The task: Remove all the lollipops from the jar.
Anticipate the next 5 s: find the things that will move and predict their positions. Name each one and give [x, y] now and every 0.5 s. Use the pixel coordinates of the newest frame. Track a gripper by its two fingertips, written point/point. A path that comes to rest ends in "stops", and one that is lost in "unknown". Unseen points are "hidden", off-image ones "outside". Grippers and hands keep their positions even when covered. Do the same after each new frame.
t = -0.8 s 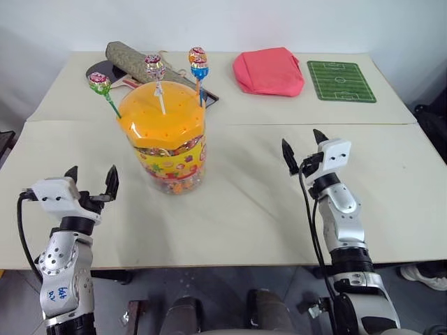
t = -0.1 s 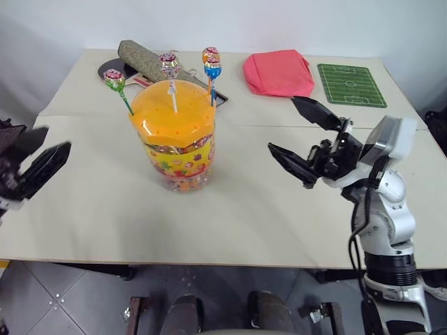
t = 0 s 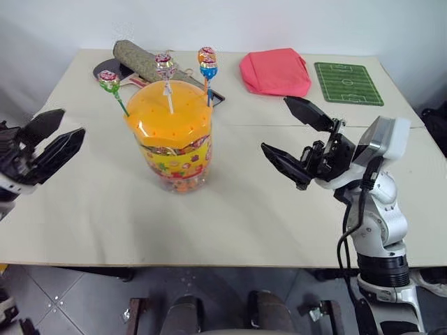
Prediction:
green lollipop: [114, 93] [102, 94] [87, 70] [46, 179] [84, 203] [89, 204] [86, 206] [86, 206] [86, 206] [82, 209] [80, 209]
blue lollipop: [208, 80] [198, 81] [200, 81] [203, 80] [205, 80] [200, 80] [199, 71] [222, 67] [309, 133] [333, 174] [333, 174]
orange lollipop: [206, 68] [196, 68] [195, 68] [200, 67] [201, 67] [196, 66] [191, 66] [190, 66] [190, 66] [182, 66] [186, 58]
purple lollipop with white stick: [166, 81] [154, 82] [159, 82] [163, 82] [162, 82] [156, 82] [152, 84] [153, 84] [151, 83] [143, 84] [142, 84]
left gripper: [65, 110]/[85, 129] [119, 91]/[127, 105] [108, 73]/[112, 77] [61, 181]/[63, 183] [91, 206]/[96, 209] [49, 119]/[60, 138] [57, 117]/[65, 139] [67, 119]/[74, 144] [98, 149]/[101, 182] [80, 146]/[87, 176] [61, 137]/[70, 161]
right gripper: [261, 144]/[284, 98] [251, 149]/[274, 101] [249, 158]/[267, 107] [232, 200]/[226, 153] [237, 202]/[235, 161] [203, 121]/[219, 90] [197, 99]/[205, 83] [217, 83]/[219, 79] [308, 143]/[311, 137] [298, 141]/[307, 120] [237, 90]/[250, 67]

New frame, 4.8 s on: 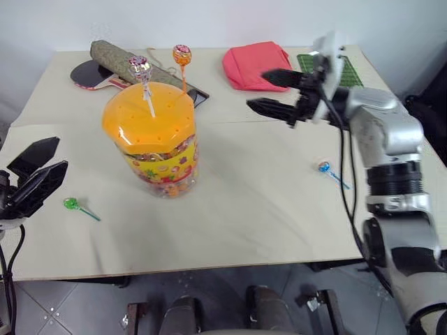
orange lollipop: [182, 66] [191, 48] [200, 30] [315, 118] [344, 160] [336, 158] hidden [340, 161] stops
purple lollipop with white stick: [143, 84] [140, 84] [137, 85] [140, 84] [135, 84] [138, 84] [147, 83] [141, 84] [139, 84] [172, 99] [257, 134]
left gripper: [59, 138]/[68, 162] [64, 134]/[73, 160] [70, 131]/[78, 159] [110, 160]/[113, 195] [106, 161]/[110, 194] [80, 144]/[88, 173] [76, 141]/[85, 168] [76, 141]/[85, 169] [74, 139]/[84, 168] [82, 144]/[92, 174] [108, 162]/[114, 195]
right gripper: [247, 103]/[261, 75] [223, 71]/[233, 54] [199, 39]/[205, 34] [313, 124]/[317, 120] [330, 145]/[340, 131] [278, 119]/[293, 89] [163, 116]/[173, 82] [150, 103]/[152, 95] [142, 113]/[148, 98] [170, 124]/[173, 113] [256, 151]/[260, 143]

